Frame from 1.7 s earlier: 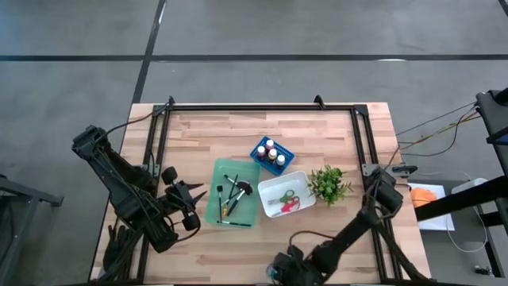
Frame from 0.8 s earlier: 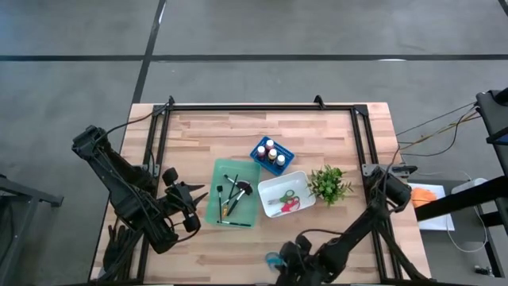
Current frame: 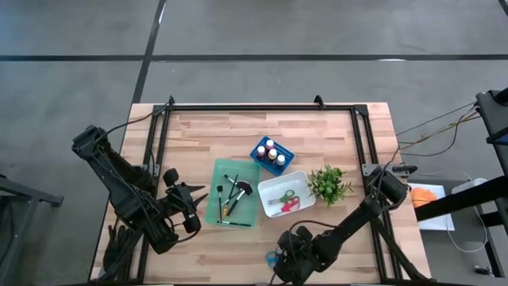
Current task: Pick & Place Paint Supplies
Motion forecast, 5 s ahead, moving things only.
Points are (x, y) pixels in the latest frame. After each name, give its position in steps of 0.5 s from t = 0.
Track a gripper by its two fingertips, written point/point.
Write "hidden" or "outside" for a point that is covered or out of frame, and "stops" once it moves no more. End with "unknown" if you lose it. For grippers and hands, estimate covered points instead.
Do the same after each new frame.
blue-handled scissors: (279, 260) (279, 260) (279, 260) (279, 260) (279, 259) (279, 257) hidden hidden hidden (283, 250) (283, 250)
robot's right gripper: (277, 256)/(283, 248) (277, 255)/(282, 247) (277, 257)/(282, 248) (279, 256)/(284, 248) (282, 255)/(287, 246) (279, 252)/(284, 243) (280, 247)/(285, 238) (282, 244)/(287, 236) (287, 247)/(295, 241) (287, 254)/(296, 249) (288, 252)/(297, 248)

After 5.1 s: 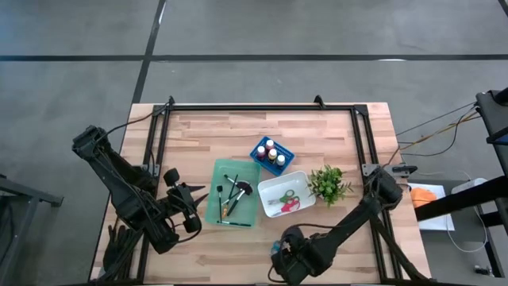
blue-handled scissors: (283, 250) hidden hidden hidden (269, 257) (260, 232) (249, 202) (265, 191) (283, 190) (278, 198) (275, 198)
robot's left gripper: (205, 186)/(209, 193) (206, 186)/(209, 193) (206, 186)/(209, 193) (206, 186)/(209, 193) (206, 186)/(209, 193) (205, 187)/(208, 194) (204, 189)/(207, 196) (204, 188)/(207, 195) (205, 188)/(208, 195) (205, 187)/(209, 194) (195, 182)/(197, 188)
robot's right gripper: (286, 253)/(295, 248) (281, 251)/(290, 246) (283, 256)/(292, 251) (287, 254)/(288, 253) (275, 252)/(275, 252) (236, 211)/(237, 210) (248, 182)/(248, 182) (272, 186)/(272, 186) (286, 183)/(286, 183) (283, 185)/(285, 176) (303, 185)/(304, 174)

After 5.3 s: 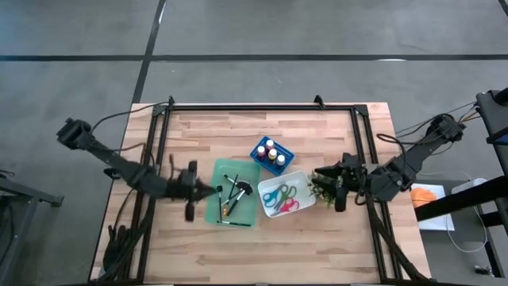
robot's left gripper: (218, 195)/(218, 195) (207, 174)/(207, 174) (198, 170)/(198, 171) (200, 172)/(200, 173) (200, 164)/(200, 167) stops
robot's right gripper: (312, 180)/(314, 171) (315, 181)/(317, 173) (314, 181)/(316, 174) (314, 181)/(316, 175) (306, 184)/(308, 175) (305, 179)/(302, 169) (325, 178)/(321, 167) (328, 179)/(325, 168) (324, 182)/(321, 171) stops

